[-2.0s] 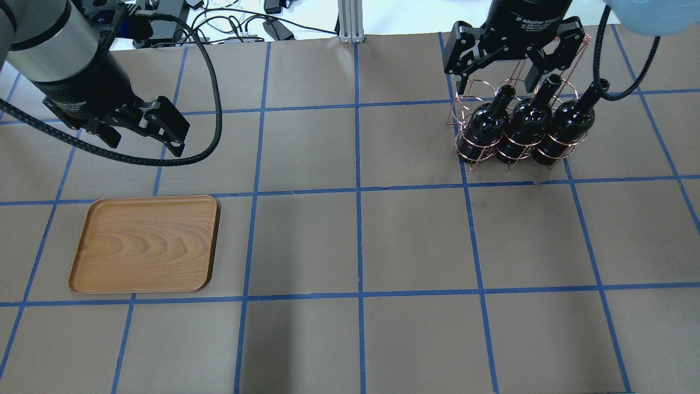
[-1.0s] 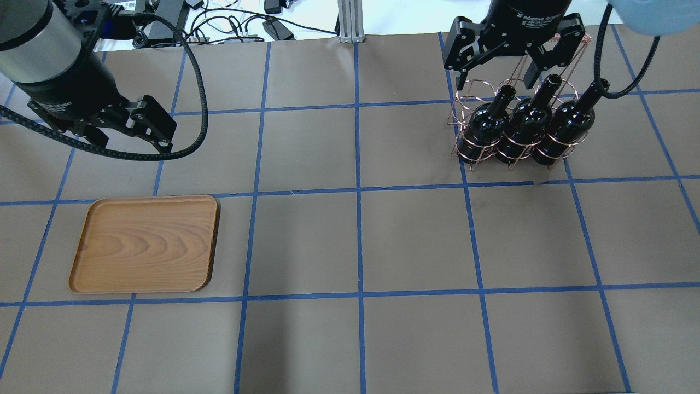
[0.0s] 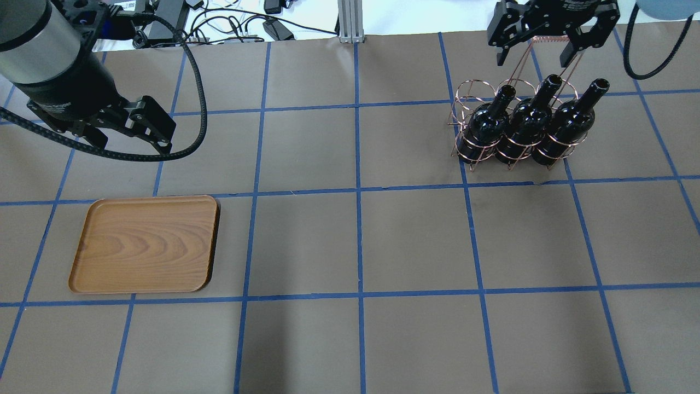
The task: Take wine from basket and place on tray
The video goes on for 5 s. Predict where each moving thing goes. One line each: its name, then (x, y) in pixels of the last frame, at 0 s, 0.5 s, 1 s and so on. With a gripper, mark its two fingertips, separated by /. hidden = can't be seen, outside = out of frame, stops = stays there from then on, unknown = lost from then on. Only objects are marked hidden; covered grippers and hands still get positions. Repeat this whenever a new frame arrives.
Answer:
dark wine bottle: (528, 123) (528, 123) (528, 123) (528, 123) (534, 116) (550, 100) (566, 84) (483, 132) (386, 189) (328, 213) (291, 218)
robot's right gripper: (509, 56)/(566, 58) (513, 57)/(563, 57) (532, 75)/(575, 75) (536, 89)/(565, 89) (541, 88)/(558, 88) (560, 58)/(579, 58) (595, 38)/(620, 38) (547, 108)/(571, 109) (398, 163)/(419, 167) (301, 185)/(319, 192) (268, 190)/(285, 199)

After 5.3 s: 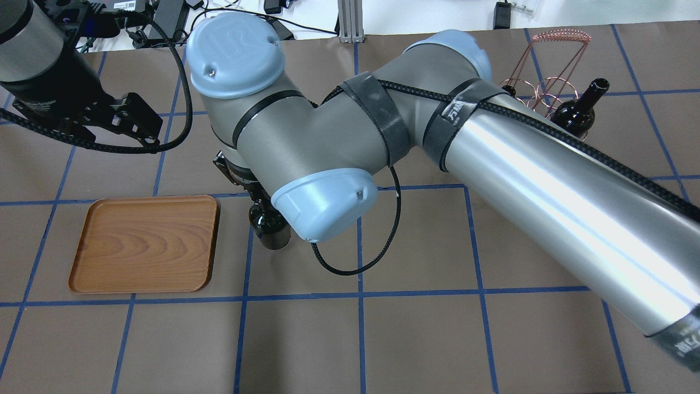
dark wine bottle: (269, 221) (263, 224) (258, 227) (258, 227) (258, 227) (258, 227) (258, 227) (258, 227) (258, 227) (258, 226) (254, 220)
robot's left gripper: (95, 144)/(154, 148) (95, 143)/(154, 147) (94, 142)/(153, 146) (99, 145)/(157, 149) (123, 162)/(179, 167) (165, 184)/(219, 189) (199, 195)/(248, 198) (217, 201)/(261, 205) (224, 204)/(259, 207) (234, 206)/(251, 208) (228, 199)/(245, 201)
robot's right gripper: (258, 199)/(274, 208) (239, 194)/(279, 213) (260, 166)/(311, 190) (331, 138)/(390, 149) (406, 111)/(469, 109) (474, 92)/(538, 83) (491, 104)/(556, 94) (510, 98)/(576, 91) (513, 92)/(579, 86) (479, 83)/(546, 79) (464, 87)/(529, 83)

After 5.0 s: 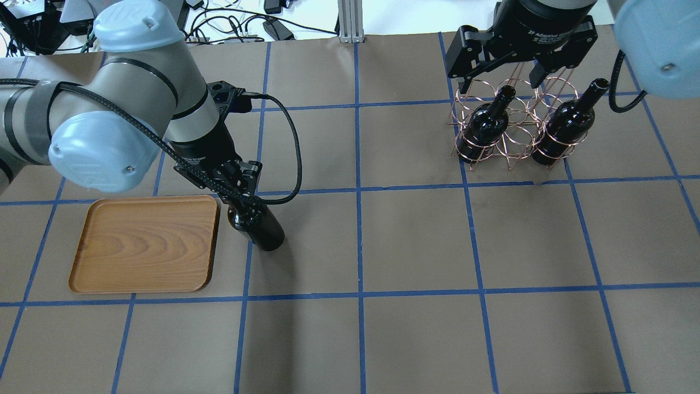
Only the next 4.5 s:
dark wine bottle: (254, 220) (205, 219) (156, 218) (119, 219) (120, 223) stops
robot's left gripper: (227, 198)/(244, 200) (157, 155)/(176, 158) (83, 170)/(100, 173) (76, 196)/(91, 199) (75, 198)/(91, 201) (31, 178)/(83, 182) (58, 155)/(121, 154) (125, 154)/(187, 155) (142, 157)/(202, 156) (140, 156)/(201, 156)
robot's right gripper: (464, 87)/(529, 83) (463, 82)/(529, 77) (466, 63)/(531, 59) (470, 46)/(535, 43) (473, 41)/(537, 38) (471, 46)/(535, 44) stops

